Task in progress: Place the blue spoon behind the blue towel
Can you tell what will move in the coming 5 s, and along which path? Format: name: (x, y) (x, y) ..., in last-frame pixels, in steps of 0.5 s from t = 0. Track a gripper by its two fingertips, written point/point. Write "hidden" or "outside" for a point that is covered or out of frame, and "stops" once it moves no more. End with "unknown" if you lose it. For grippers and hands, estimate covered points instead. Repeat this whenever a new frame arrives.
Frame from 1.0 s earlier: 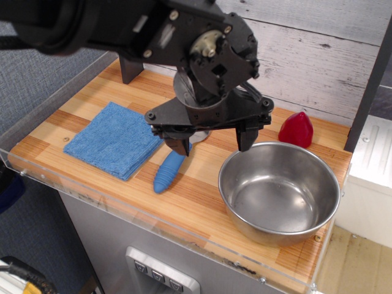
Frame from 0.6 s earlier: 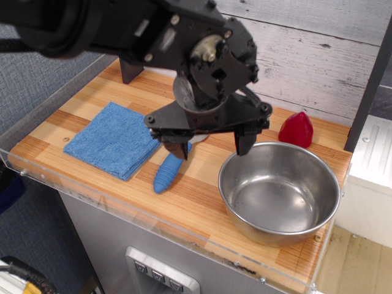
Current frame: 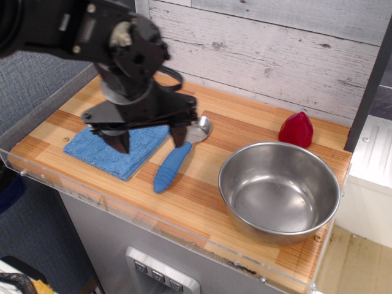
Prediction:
blue-handled spoon: (180, 156) (180, 156) (180, 156) (183, 158) (187, 162) (183, 143) (177, 115) (176, 101) (177, 100) (191, 103) (194, 104)
black robot gripper: (125, 153)/(179, 146) (138, 154)/(188, 157) (148, 160)/(195, 166) (158, 167)/(196, 171) (171, 170)/(197, 173) (172, 154)/(197, 152) (170, 128)/(195, 119) (174, 116)/(192, 100) (178, 116)/(192, 98) (192, 117)/(203, 101) (195, 121)/(205, 101)

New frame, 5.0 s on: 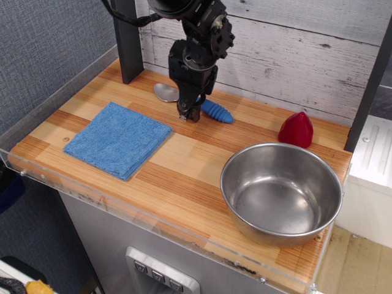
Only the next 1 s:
black robot gripper: (195, 121)/(205, 101) (190, 125)/(205, 96) (186, 99)/(202, 63)

